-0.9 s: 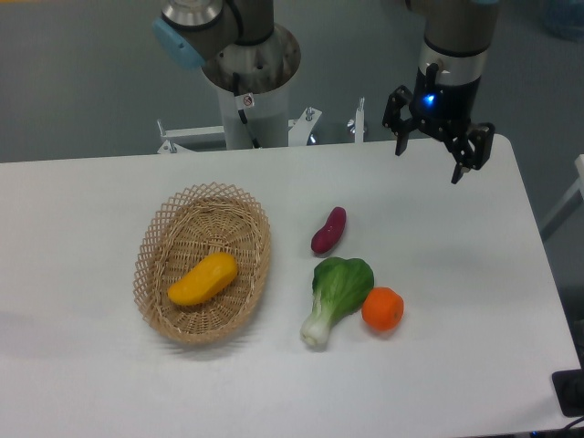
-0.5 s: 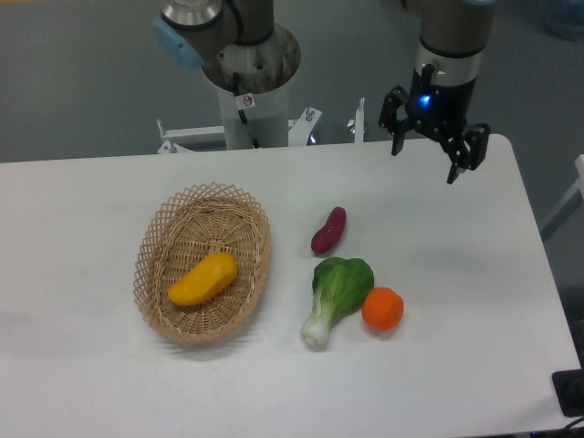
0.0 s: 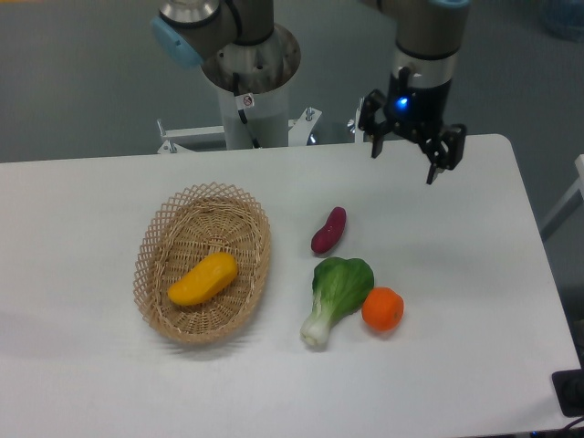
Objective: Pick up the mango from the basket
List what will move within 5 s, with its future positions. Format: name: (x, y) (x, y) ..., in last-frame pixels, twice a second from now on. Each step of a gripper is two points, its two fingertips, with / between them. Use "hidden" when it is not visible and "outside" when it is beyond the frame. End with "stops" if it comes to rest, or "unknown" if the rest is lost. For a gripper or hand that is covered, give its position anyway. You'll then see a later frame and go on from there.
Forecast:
yellow mango: (203, 279) (203, 279) (203, 279) (203, 279) (203, 279) (203, 279) (203, 279) (203, 280) (204, 281) (224, 274) (294, 252)
gripper: (431, 177)/(380, 153) (385, 200)/(332, 180) (358, 217)/(306, 198) (294, 245)/(246, 225) (248, 270)/(208, 244) (228, 283)/(193, 254) (225, 285)/(191, 256) (221, 289)/(192, 265) (218, 286)/(198, 269) (229, 284)/(208, 268) (322, 270)/(295, 256)

